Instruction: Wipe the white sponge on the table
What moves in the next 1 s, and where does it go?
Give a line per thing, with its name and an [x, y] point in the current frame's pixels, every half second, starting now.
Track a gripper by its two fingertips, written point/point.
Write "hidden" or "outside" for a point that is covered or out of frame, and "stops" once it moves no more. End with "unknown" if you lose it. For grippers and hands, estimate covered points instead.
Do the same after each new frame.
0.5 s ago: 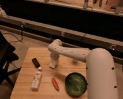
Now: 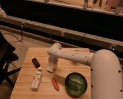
white sponge: [50, 70] [57, 74] [61, 69]
robot's right gripper: [53, 66]/[52, 65] [62, 69]/[61, 68] [63, 64]/[63, 63]

